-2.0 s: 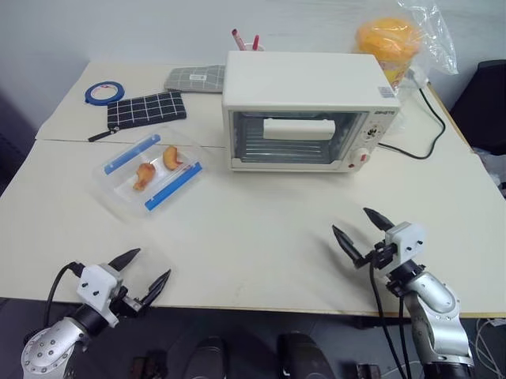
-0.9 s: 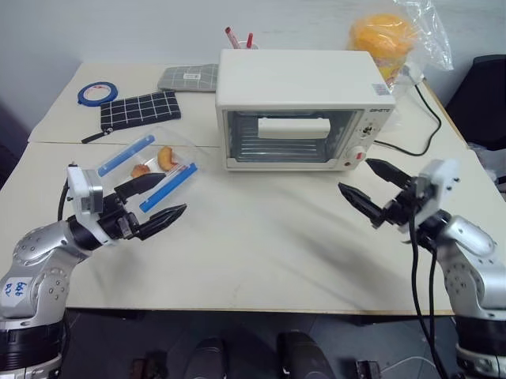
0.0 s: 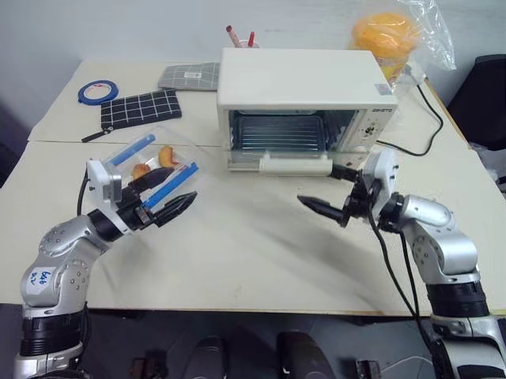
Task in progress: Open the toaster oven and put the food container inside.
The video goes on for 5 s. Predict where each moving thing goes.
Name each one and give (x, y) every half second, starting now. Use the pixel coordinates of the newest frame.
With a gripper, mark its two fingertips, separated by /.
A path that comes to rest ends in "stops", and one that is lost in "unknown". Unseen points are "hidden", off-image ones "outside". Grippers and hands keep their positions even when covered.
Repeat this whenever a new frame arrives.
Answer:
clear food container with blue clips: (150, 174) (150, 174) (150, 174) (150, 174) (150, 174) (150, 174) (150, 174) (150, 174) (157, 174) (164, 177) (216, 187)
glass toaster oven door with white handle: (293, 161) (292, 171) (292, 183) (292, 197) stops
fried chicken drumstick: (145, 175) hidden hidden (145, 175) (145, 175) (145, 175) (145, 175) (145, 175) (148, 177) (168, 192) (207, 206)
fried chicken wing: (172, 158) hidden hidden (172, 158) (172, 158) (172, 158) (172, 158) (172, 158) (179, 161) (192, 173) (236, 188)
left gripper: (175, 168)/(197, 192) (231, 126)/(234, 130) (244, 166)/(246, 170) (253, 200)/(256, 205) (172, 186)/(190, 197) (80, 178)/(111, 187) (60, 164)/(90, 173) (103, 177)/(117, 183) (130, 188)/(130, 192) (133, 182)/(133, 185) (178, 175)/(178, 178)
right gripper: (316, 166)/(297, 197) (315, 181)/(300, 216) (349, 197)/(328, 229) (392, 217)/(363, 246) (356, 203)/(332, 237) (322, 197)/(305, 236) (310, 196)/(296, 237) (313, 197)/(297, 238) (315, 198)/(299, 238) (326, 200)/(308, 239) (349, 205)/(327, 241)

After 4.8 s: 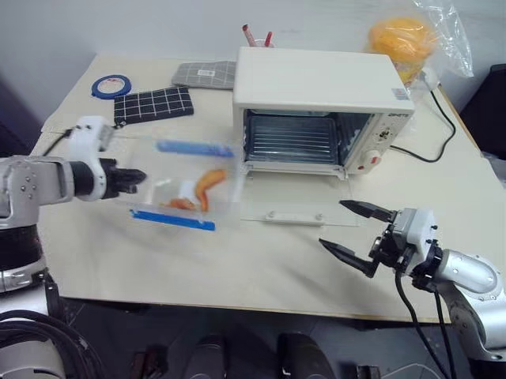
clear food container with blue clips: (182, 184) (268, 191) (293, 194) (300, 197) (296, 199) (296, 199) (303, 195) (301, 185) (298, 155) (296, 143) (294, 142)
fried chicken drumstick: (179, 205) (251, 208) (265, 207) (271, 206) (271, 205) (271, 205) (277, 205) (283, 199) (285, 170) (284, 156) (282, 154)
fried chicken wing: (208, 186) (279, 191) (300, 199) (307, 208) (305, 213) (305, 213) (310, 206) (308, 189) (305, 160) (305, 146) (304, 144)
left gripper: (146, 174)/(146, 177) (225, 177)/(225, 180) (253, 168)/(253, 171) (253, 152)/(264, 160) (233, 156)/(247, 166) (228, 199)/(229, 203) (245, 213)/(246, 216) (263, 212)/(263, 215) (267, 182)/(268, 184) (272, 162)/(273, 164) (270, 161)/(272, 163)
right gripper: (338, 201)/(319, 239) (365, 211)/(339, 245) (368, 211)/(339, 244) (383, 210)/(351, 242) (368, 237)/(346, 259) (303, 268)/(302, 273) (309, 246)/(308, 249) (332, 220)/(331, 222) (342, 183)/(341, 186) (343, 164)/(342, 167) (326, 178)/(325, 180)

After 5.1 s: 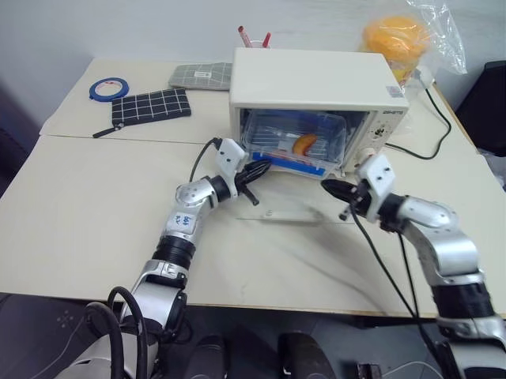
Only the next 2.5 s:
glass toaster oven door with white handle: (292, 197) (292, 197) (292, 197) (292, 197) (294, 189) (296, 137)
fried chicken wing: (304, 144) (308, 134) (305, 132) (299, 132) (298, 132) hidden
left gripper: (270, 161)/(271, 163) (268, 164)/(269, 166) (219, 186)/(219, 189) (202, 212)/(203, 215) (206, 196)/(212, 217) (201, 165)/(217, 193)
right gripper: (322, 182)/(321, 184) (328, 166)/(328, 168) (368, 207)/(367, 209) (367, 219)/(366, 221) (340, 206)/(339, 208) (348, 131)/(346, 134)

